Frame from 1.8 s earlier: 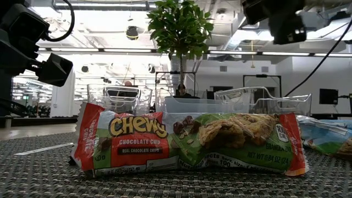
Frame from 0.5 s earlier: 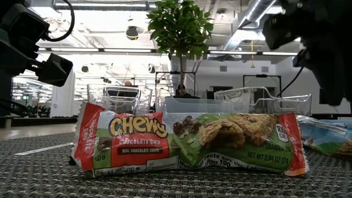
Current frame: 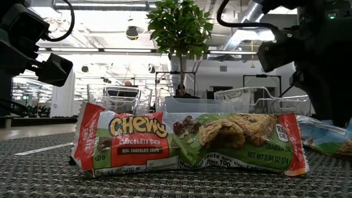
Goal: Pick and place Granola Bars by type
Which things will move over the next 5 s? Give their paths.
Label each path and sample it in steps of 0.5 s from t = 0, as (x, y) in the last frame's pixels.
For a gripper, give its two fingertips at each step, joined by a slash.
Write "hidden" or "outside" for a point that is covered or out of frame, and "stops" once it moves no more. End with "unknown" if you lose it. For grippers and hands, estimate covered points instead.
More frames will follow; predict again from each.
blue granola bar: (330, 127) (330, 128) (330, 128) (318, 96) (282, 46) (241, 36) (203, 54) (194, 76) (200, 87) (206, 93) (202, 102)
robot's right gripper: (343, 122)/(331, 123) (345, 130)/(336, 131) (340, 130)/(340, 130) (319, 90)/(319, 90) (272, 37)/(272, 38) (233, 34)/(233, 34) (204, 58)/(204, 58) (191, 79)/(191, 79) (206, 88)/(206, 88) (209, 89)/(209, 89) (200, 99)/(200, 99)

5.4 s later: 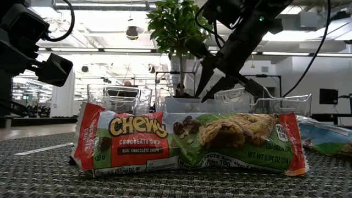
robot's right gripper: (199, 98)/(203, 102) (193, 90)/(198, 95) (189, 59)/(194, 65) (221, 9)/(222, 20) outside (224, 27)/(213, 23) (211, 61)/(186, 50) (200, 87)/(178, 76) (174, 118)/(153, 103) (176, 121)/(160, 111) (172, 137)/(162, 130)

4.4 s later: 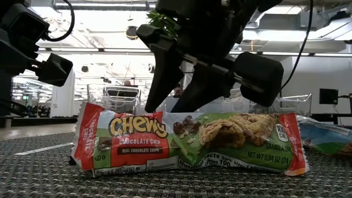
brown and white granola bar: hidden hidden hidden (154, 83) (176, 50) (188, 42) (194, 51) (196, 53) (205, 70) (205, 97) (202, 104)
robot's right gripper: (178, 121)/(160, 111) (173, 135)/(163, 129) (163, 131)/(162, 129) (165, 85)/(164, 84) (181, 43)/(181, 43) (194, 42)/(194, 42) (197, 52)/(197, 52) (200, 54)/(199, 54) (206, 70)/(206, 70) (205, 93)/(205, 93) (204, 105)/(203, 105)

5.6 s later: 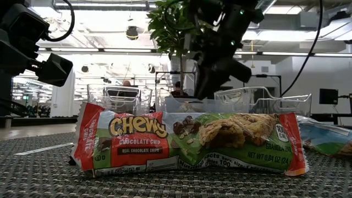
robot's right gripper: (202, 99)/(199, 97) (192, 63)/(193, 64) (204, 10)/(203, 16) outside (283, 11)/(290, 23) (331, 56)/(339, 61) (307, 83)/(332, 97) (307, 118)/(329, 123) (312, 124)/(326, 126) (319, 134)/(327, 136) (319, 134)/(322, 135)

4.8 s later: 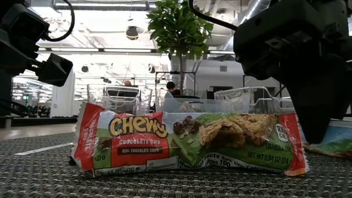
blue and green granola bar: (327, 139) (323, 134) (300, 85) (256, 25) (224, 4) (224, 9) (227, 19) (220, 21) (221, 41) (209, 73) (200, 99)
robot's right gripper: (321, 134)/(326, 135) (313, 132)/(314, 133) (281, 93)/(282, 94) (241, 33)/(242, 34) outside/(221, 1) (215, 1)/(216, 2) (218, 7)/(217, 8) (215, 16)/(214, 17) (222, 44)/(221, 44) (207, 90)/(207, 89) (203, 102)/(202, 102)

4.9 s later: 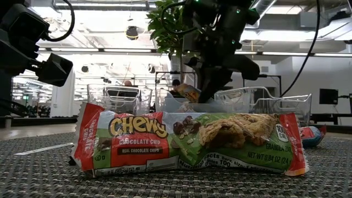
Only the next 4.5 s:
robot's right gripper: (203, 103)/(202, 103) (208, 104)/(205, 103) (210, 105)/(204, 102) (211, 105)/(203, 102) (211, 105)/(205, 103) (216, 93)/(210, 91) (230, 64)/(227, 67) (257, 37)/(258, 46) (292, 33)/(282, 44) (312, 34)/(299, 51)

